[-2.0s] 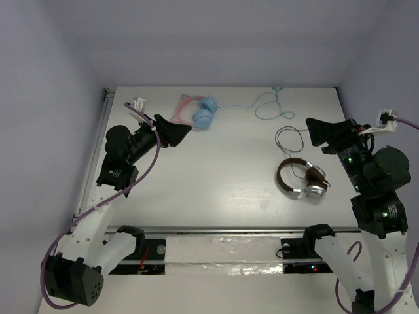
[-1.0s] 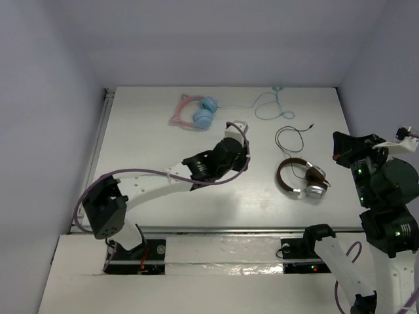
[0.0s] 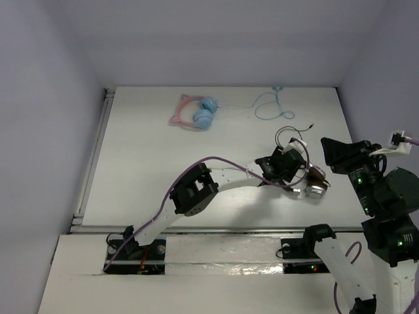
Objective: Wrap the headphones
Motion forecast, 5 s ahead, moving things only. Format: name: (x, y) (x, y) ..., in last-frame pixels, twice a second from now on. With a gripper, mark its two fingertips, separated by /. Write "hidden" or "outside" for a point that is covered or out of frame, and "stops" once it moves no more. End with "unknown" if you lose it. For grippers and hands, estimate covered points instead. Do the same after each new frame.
brown and silver headphones with cable: (302, 178) (298, 179) (285, 181) (260, 169) (231, 147) (226, 126) (231, 123) (230, 115) (226, 100) (224, 102) (206, 98)
robot's left gripper: (277, 166)/(288, 173) (276, 167)/(286, 173) (271, 167)/(274, 168) (234, 153)/(236, 154) (201, 132)/(204, 134) (193, 107)/(197, 108) (203, 104)/(207, 106) (197, 94)/(201, 95) (196, 86)/(199, 87) (203, 92)/(205, 93) (192, 92)/(193, 92)
robot's right gripper: (323, 137)/(327, 137) (318, 140)/(321, 140) (317, 140)/(318, 140) (293, 135)/(293, 135) (272, 126)/(273, 126) (252, 126)/(260, 122) (231, 144)/(235, 135) (237, 147)/(237, 147) (243, 149)/(251, 144) (235, 142)/(237, 141) (236, 115)/(236, 115)

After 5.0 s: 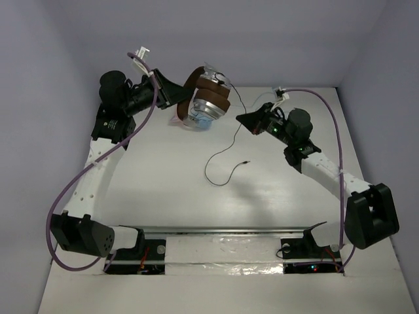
brown and silver headphones with cable: (205, 97) (206, 100) (208, 98) (210, 82) (219, 88) (213, 108) (218, 156) (217, 174) (227, 173) (230, 173) (225, 171)
robot's left gripper: (192, 91)/(193, 91) (199, 99)/(200, 98) (201, 108)/(202, 107) (190, 87)/(191, 86) (189, 93)/(191, 91) (183, 108)/(186, 107) (190, 144)/(193, 145) (190, 157)/(193, 158) (200, 160)/(202, 162) (206, 158)/(208, 160) (202, 152)/(204, 155)
robot's right gripper: (236, 117)/(236, 117) (231, 121)/(231, 121) (227, 104)/(227, 104) (226, 133)/(226, 133) (215, 147)/(215, 147) (220, 155)/(220, 155) (232, 164)/(232, 164) (242, 166)/(242, 166) (244, 153)/(244, 153) (243, 152)/(243, 152) (236, 145)/(238, 144)

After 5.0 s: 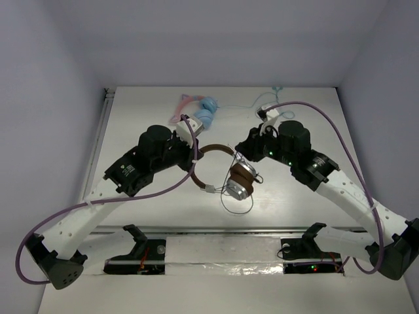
brown and silver headphones with cable: (225, 171) (223, 178) (227, 167) (229, 169) (227, 168) (221, 165) (225, 141) (228, 113) (226, 101) (227, 98) (211, 107)
robot's left gripper: (202, 153)/(204, 155) (208, 148)/(210, 150) (208, 142)/(210, 144) (212, 144)/(214, 146) (208, 142)/(210, 144) (204, 139)/(206, 141) (205, 117)/(207, 118) (201, 90)/(204, 91) (195, 85)/(198, 86) (195, 84)/(198, 85) (178, 106)/(181, 105)
robot's right gripper: (236, 145)/(238, 144) (233, 148)/(237, 145) (230, 154)/(236, 150) (220, 152)/(223, 149) (246, 124)/(246, 124) (245, 134)/(245, 134) (231, 150)/(234, 148) (224, 159)/(228, 157) (232, 166)/(236, 165) (234, 173)/(234, 173) (226, 185)/(226, 185)

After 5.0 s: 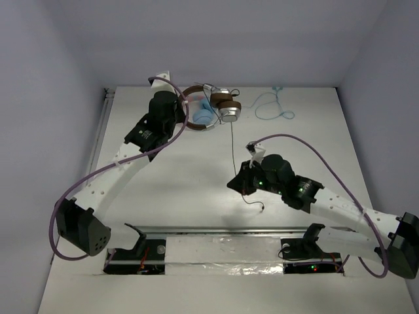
brown and silver headphones with cable: (211, 107) (210, 113) (207, 147) (215, 177) (218, 183) (213, 173) (216, 163) (218, 152) (219, 143) (221, 131) (219, 121)
robot's left gripper: (178, 106)/(181, 105) (177, 113)/(180, 112) (177, 143)/(180, 143) (189, 163)/(192, 164) (195, 166)/(198, 168) (191, 159)/(194, 160) (197, 149)/(199, 151) (199, 131)/(202, 132) (198, 124)/(200, 125) (198, 118)/(201, 119) (194, 113)/(196, 113)
robot's right gripper: (226, 185)/(226, 185) (216, 199)/(216, 199) (221, 179)/(221, 179) (228, 163)/(228, 163) (243, 151)/(243, 151) (244, 153)/(244, 153) (231, 157)/(232, 156) (223, 159)/(224, 158) (222, 161)/(224, 160) (223, 164)/(223, 164) (222, 170)/(222, 170)

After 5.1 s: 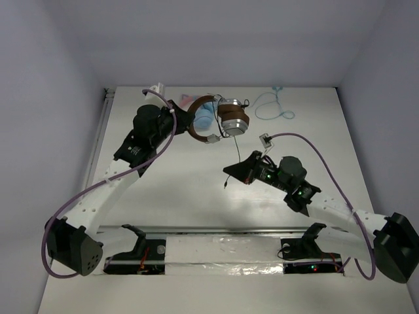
brown and silver headphones with cable: (219, 119) (215, 125) (219, 133) (221, 141) (222, 147) (224, 148) (228, 156) (232, 161) (237, 163) (240, 157) (238, 146)
robot's left gripper: (191, 114)/(193, 114) (187, 122)/(190, 121) (191, 134)/(193, 133) (193, 143)/(195, 142) (194, 147)/(196, 147) (195, 149)/(198, 149) (198, 153)/(201, 153) (202, 156)/(205, 156) (210, 156)/(213, 156) (214, 152)/(217, 152) (214, 142)/(217, 143)
robot's right gripper: (223, 170)/(223, 170) (214, 173)/(214, 173) (207, 165)/(207, 165) (211, 148)/(211, 148) (216, 138)/(216, 138) (212, 134)/(212, 135) (209, 120)/(212, 125) (210, 122)/(215, 127) (247, 110)/(247, 110) (284, 143)/(284, 143) (279, 153)/(279, 153)

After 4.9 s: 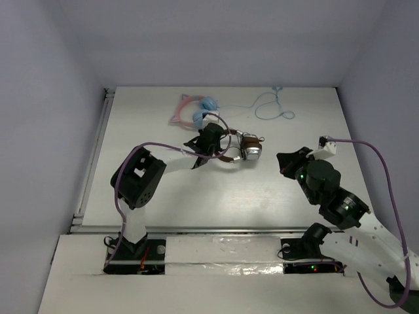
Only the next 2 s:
robot's left gripper: (214, 142)/(216, 142) (214, 144)/(217, 144) (209, 146)/(217, 146) (194, 133)/(219, 132) (174, 118)/(200, 115)
robot's right gripper: (279, 153)/(279, 153) (277, 153)/(278, 153) (281, 148)/(285, 150) (294, 138)/(308, 145) (314, 138)/(329, 148)

